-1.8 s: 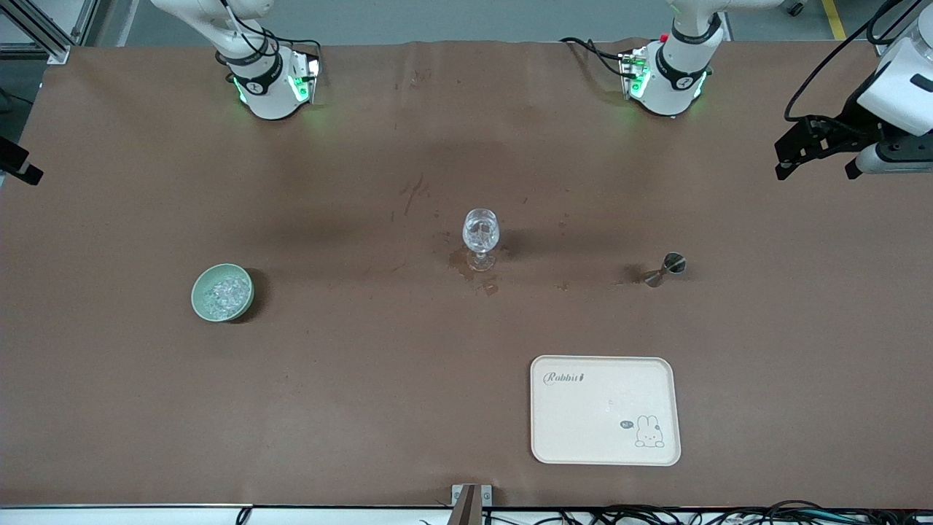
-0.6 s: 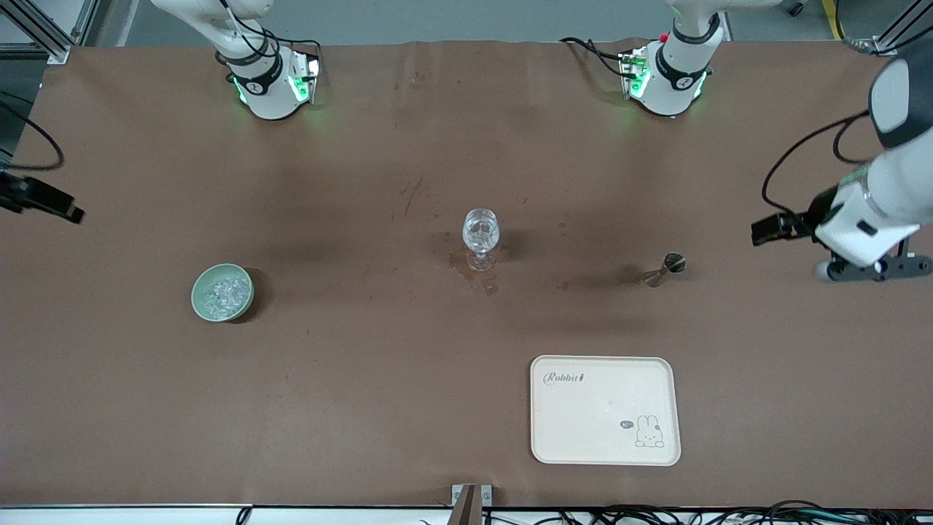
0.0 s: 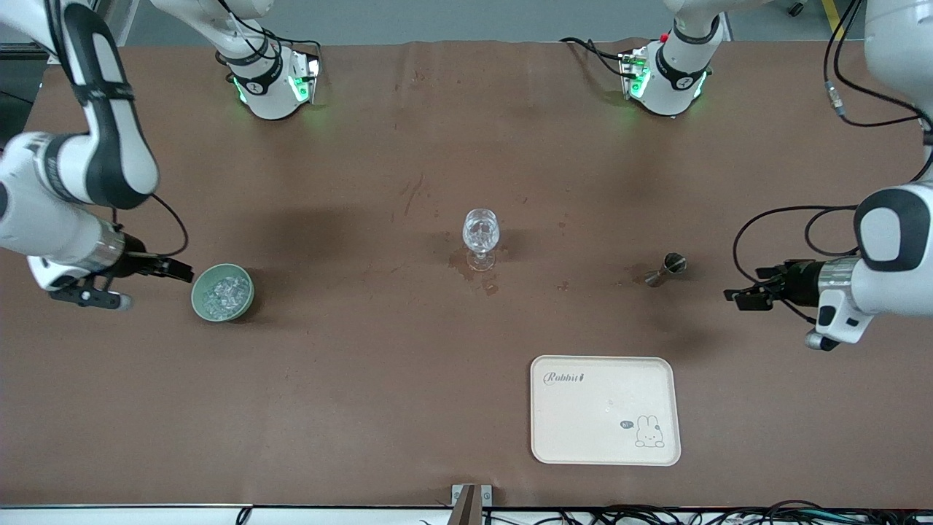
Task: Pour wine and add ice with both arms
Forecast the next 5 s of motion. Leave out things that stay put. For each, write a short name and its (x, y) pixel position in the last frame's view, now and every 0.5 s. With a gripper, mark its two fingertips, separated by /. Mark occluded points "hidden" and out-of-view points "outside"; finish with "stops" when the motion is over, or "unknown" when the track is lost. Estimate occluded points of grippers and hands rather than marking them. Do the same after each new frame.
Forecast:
metal jigger: (665, 270) (665, 270) (665, 270) (665, 270) (665, 270) (665, 270) (645, 269) (611, 261) (547, 231) (510, 212) (497, 209)
clear ice cube: (227, 290) (227, 290) (227, 290) (227, 290) (227, 290) (219, 286) (140, 251) (76, 223) hidden hidden hidden
robot's left gripper: (728, 294)/(757, 274) (699, 304)/(715, 276) (672, 297)/(683, 267) (660, 284)/(669, 259) (656, 277)/(663, 258) (655, 275)/(660, 262) (649, 277)/(652, 269) (603, 266)/(607, 257) (536, 240)/(541, 231) (519, 222)/(524, 213) (508, 221)/(512, 211)
robot's right gripper: (145, 269)/(185, 277) (181, 285)/(217, 290) (201, 289)/(228, 292) (210, 289)/(230, 291) (214, 289)/(225, 290) (206, 286)/(217, 288) (137, 275)/(150, 277) (38, 203)/(55, 206) (16, 184)/(34, 188) (21, 186)/(38, 189) (25, 186)/(42, 189)

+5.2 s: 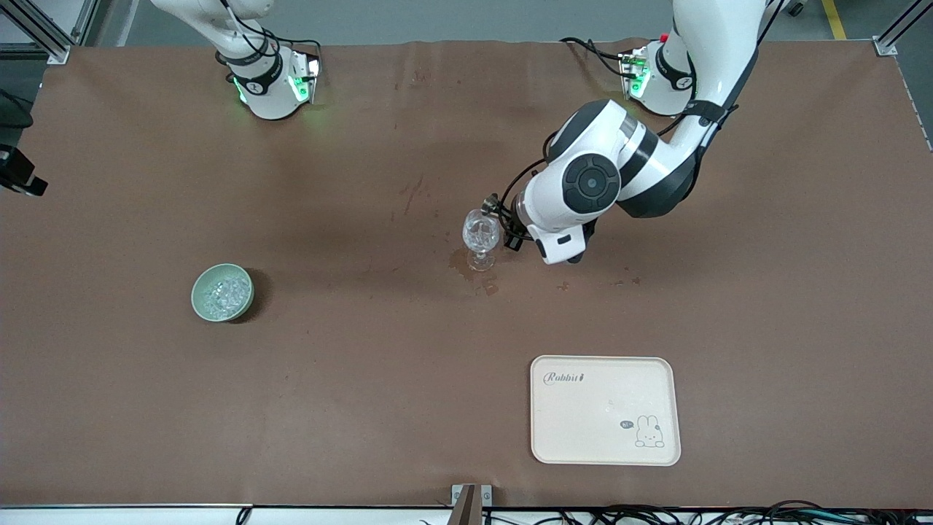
metal jigger: (494, 210) (493, 210) (493, 211) (492, 213) (490, 214) (489, 215) (492, 216) (531, 260) (590, 349) (619, 393) (625, 400)
clear ice cube: hidden hidden hidden hidden hidden hidden hidden (172, 182) (305, 179) (445, 195) (487, 212)
robot's left gripper: (509, 225)/(513, 215) (508, 224)/(512, 214) (512, 227)/(516, 218) (513, 228)/(517, 219) (514, 230)/(518, 221) (512, 228)/(516, 219) (505, 227)/(510, 218) (538, 269)/(542, 259) (601, 371)/(599, 359) (621, 408)/(617, 398) (619, 411)/(615, 402)
robot's right gripper: (25, 186)/(42, 189) (25, 186)/(42, 189) (25, 186)/(42, 189) (25, 186)/(43, 189) (25, 187)/(43, 189) (25, 187)/(43, 189) (25, 187)/(43, 189) (97, 183)/(114, 186) (307, 163)/(322, 168) (436, 187)/(447, 194) (472, 204)/(482, 211)

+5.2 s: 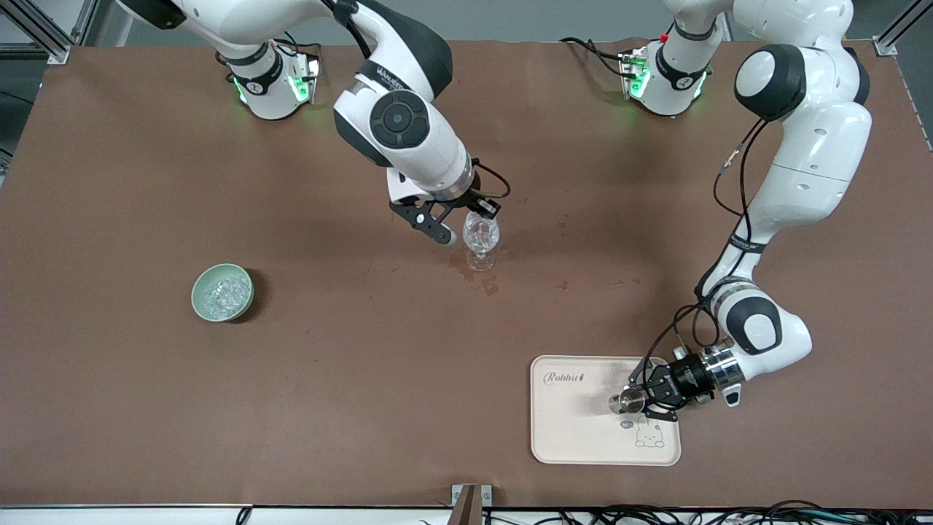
clear ice cube: (493, 217) (495, 222) (496, 224) (496, 225) (496, 225) (493, 227) (482, 236) stops
robot's left gripper: (621, 412)/(616, 401) (646, 420)/(631, 380) (674, 368)/(683, 330) (669, 319)/(702, 289) (701, 275)/(757, 266) (771, 223)/(835, 222) (774, 188)/(835, 185) (763, 183)/(824, 179) (765, 188)/(827, 185) (770, 188)/(831, 185) (773, 187)/(836, 184)
robot's right gripper: (473, 206)/(484, 212) (478, 209)/(488, 216) (479, 210)/(490, 216) (478, 212)/(489, 218) (477, 212)/(489, 219) (474, 210)/(491, 221) (430, 223)/(469, 245) (300, 240)/(341, 272) (153, 233)/(199, 265) (11, 196)/(75, 218) outside/(50, 212)

